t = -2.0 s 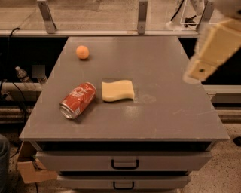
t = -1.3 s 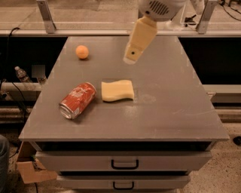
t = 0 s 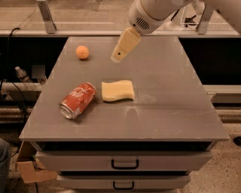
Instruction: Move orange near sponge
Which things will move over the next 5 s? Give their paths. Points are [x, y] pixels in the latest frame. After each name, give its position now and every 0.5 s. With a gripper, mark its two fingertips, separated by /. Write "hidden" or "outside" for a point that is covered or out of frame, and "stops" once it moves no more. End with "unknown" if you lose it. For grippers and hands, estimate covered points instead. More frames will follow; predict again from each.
robot gripper: [115, 60]/[124, 33] [108, 58]/[117, 35] [97, 62]/[108, 40] [87, 65]/[98, 44] [82, 65]/[92, 44] [77, 63]/[88, 44] [72, 62]/[82, 44] [70, 63]/[80, 45] [72, 60]/[78, 49] [74, 57]/[80, 48] [78, 54]/[83, 45]

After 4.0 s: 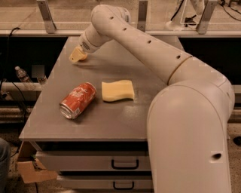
orange: [81, 54] [82, 53] [85, 50] [89, 48] [95, 50] [100, 52] [106, 54] [110, 58] [115, 65] [118, 69] [119, 71]
robot gripper: [72, 60]/[78, 49] [74, 57]/[80, 48] [78, 54]/[83, 45] [82, 51]/[87, 43] [88, 53]/[92, 45] [93, 56]/[97, 47] [100, 59]/[103, 49] [106, 64]/[108, 53] [111, 72]/[113, 60] [116, 76]/[115, 64] [117, 78]/[116, 66]

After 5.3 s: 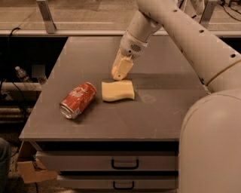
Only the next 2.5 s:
yellow sponge: [117, 91] [117, 91] [117, 92] [118, 96] stops
robot gripper: [117, 79]/[116, 67] [116, 80]/[115, 67] [115, 81]/[114, 66] [117, 84]/[114, 58] [122, 86]/[119, 53] [126, 86]/[124, 51]

